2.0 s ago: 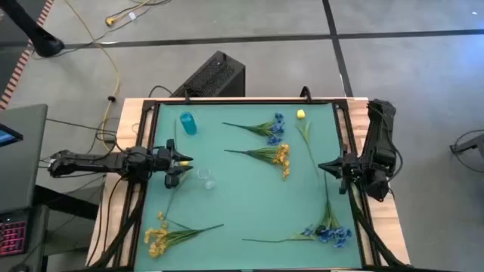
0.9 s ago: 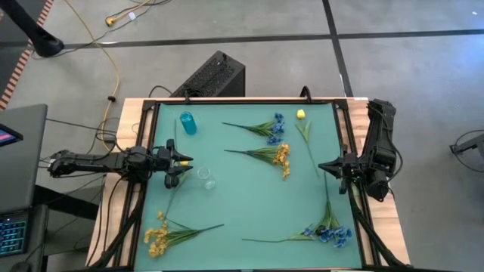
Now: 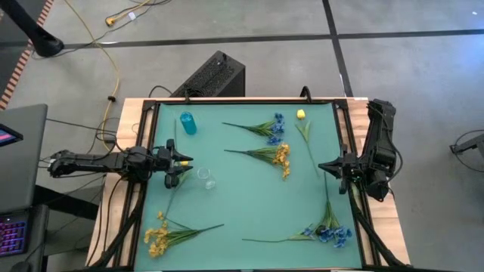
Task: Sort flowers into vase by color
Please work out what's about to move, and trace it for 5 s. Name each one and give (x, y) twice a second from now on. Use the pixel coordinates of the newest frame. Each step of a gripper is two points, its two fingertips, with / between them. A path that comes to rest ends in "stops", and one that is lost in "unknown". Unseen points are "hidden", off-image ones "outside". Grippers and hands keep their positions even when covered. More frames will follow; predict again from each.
robot's left gripper: (193, 160)/(193, 167) (193, 160)/(193, 167) (193, 168)/(191, 174) (195, 170)/(193, 177) (206, 158)/(206, 166) (213, 159)/(213, 167) stops
robot's right gripper: (318, 165)/(318, 165) (318, 165)/(318, 165) (318, 165)/(318, 165) (321, 154)/(321, 153) (314, 152)/(315, 151) (299, 161)/(299, 158) (293, 178)/(290, 172) (319, 179)/(310, 175) (329, 190)/(319, 187) (332, 196)/(323, 194) (330, 196)/(326, 195)

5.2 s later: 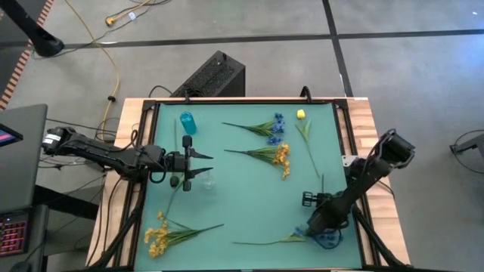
blue flower bunch: (321, 221) (296, 202) (272, 184) (256, 138) (228, 111) (217, 99) (207, 88) (199, 83) (197, 85) (197, 89) (194, 96)
robot's left gripper: (213, 159)/(213, 167) (213, 159)/(213, 167) (213, 159)/(213, 167) (202, 136)/(205, 143) (180, 123)/(185, 129) (187, 134)/(190, 141) (179, 123)/(184, 129) stops
robot's right gripper: (323, 196)/(323, 196) (315, 173)/(314, 173) (286, 160)/(286, 160) (249, 141)/(249, 140) (213, 121)/(213, 121) (211, 116)/(211, 116) (195, 103)/(195, 102) (189, 99)/(189, 99) (190, 100)/(190, 100) (189, 107)/(190, 105) (190, 109)/(191, 107)

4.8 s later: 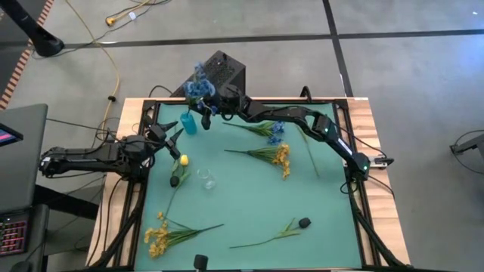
blue flower bunch: (197, 93) (188, 100) stops
black tulip: (278, 234) (278, 234) (278, 234) (278, 234) (278, 234) (278, 234) (278, 234) (278, 234) (278, 234) (269, 201) (258, 160)
robot's left gripper: (178, 122)/(183, 128) (178, 122)/(183, 128) (179, 123)/(184, 129) (181, 125)/(185, 131) (187, 133)/(190, 139) (188, 131)/(191, 138) (191, 137)/(193, 144) (194, 145)/(196, 152) (194, 143)/(196, 151) (194, 142)/(196, 150) (193, 133)/(194, 140)
robot's right gripper: (189, 108)/(190, 106) (191, 111)/(193, 105) (202, 112)/(206, 103) (228, 119)/(231, 110) (259, 139)/(264, 129) (271, 201)/(272, 189) (271, 243)/(271, 231) (277, 244)/(275, 233) (279, 234)/(279, 233) (267, 185)/(267, 185) (256, 146)/(256, 146)

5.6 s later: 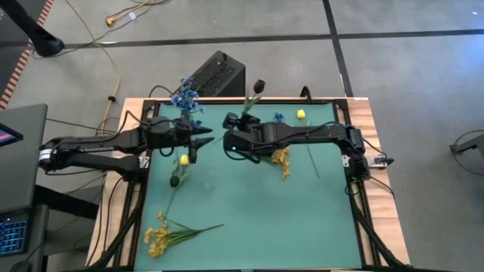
black tulip: (244, 110) (232, 116) (225, 119) (223, 121) (210, 111) (194, 100) (174, 87) (153, 74) (151, 72) (145, 86) (153, 97)
robot's left gripper: (213, 131)/(214, 137) (219, 131)/(221, 137) (218, 127)/(220, 133) (219, 132)/(220, 132) (217, 126)/(217, 126) (192, 104)/(192, 104) (158, 86)/(158, 86) (155, 73)/(155, 73) (168, 78)/(168, 78) (160, 91)/(160, 91) (172, 103)/(172, 103)
robot's right gripper: (244, 114)/(244, 114) (232, 119)/(232, 119) (224, 124)/(224, 124) (221, 127)/(220, 127) (223, 127)/(217, 125) (239, 135)/(233, 127) (252, 148)/(250, 142) (257, 154)/(257, 154) (256, 164)/(256, 163) (255, 166)/(255, 165) (246, 168)/(245, 167)

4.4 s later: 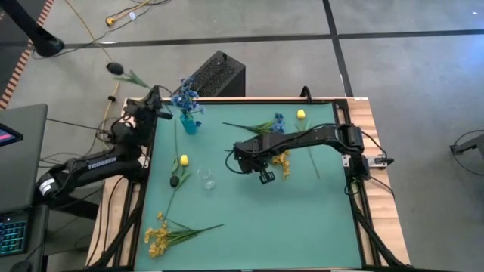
black tulip: (142, 85) (155, 93) (146, 113) (156, 119) (178, 123) (188, 123) (198, 124) (197, 136) (194, 137) (195, 131) (184, 122)
robot's left gripper: (158, 87)/(158, 87) (171, 98)/(171, 98) (171, 118)/(171, 118) (182, 128)/(182, 128) (204, 133)/(204, 133) (216, 133)/(216, 133) (218, 134)/(218, 134) (227, 143)/(226, 147) (221, 143)/(221, 147) (221, 140)/(221, 141) (212, 127)/(212, 127)
robot's right gripper: (257, 166)/(256, 165) (246, 168)/(246, 167) (233, 163)/(232, 162) (206, 148)/(205, 144) (208, 149)/(206, 135) (211, 149)/(209, 136) (212, 141)/(212, 141) (220, 147)/(220, 146) (219, 147)/(219, 145) (219, 148)/(219, 144) (230, 144)/(230, 132)

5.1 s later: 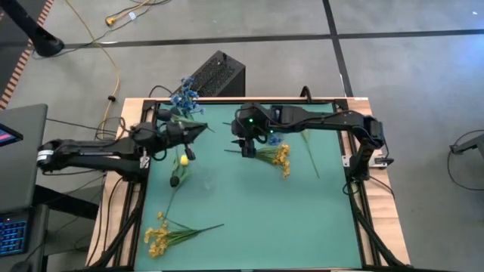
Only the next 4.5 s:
black tulip: (181, 120) (161, 115) (153, 112) (151, 109) (158, 105) (166, 104) (173, 105) (175, 112) (172, 114) (171, 108)
robot's left gripper: (206, 125)/(206, 125) (184, 121)/(184, 121) (174, 109)/(174, 109) (174, 107)/(174, 107) (177, 106)/(177, 106) (181, 107)/(181, 107) (185, 111)/(185, 111) (185, 112)/(186, 113) (184, 117)/(191, 122) (182, 112)/(189, 118)
robot's right gripper: (234, 142)/(234, 131) (240, 144)/(241, 134) (242, 146)/(242, 138) stops

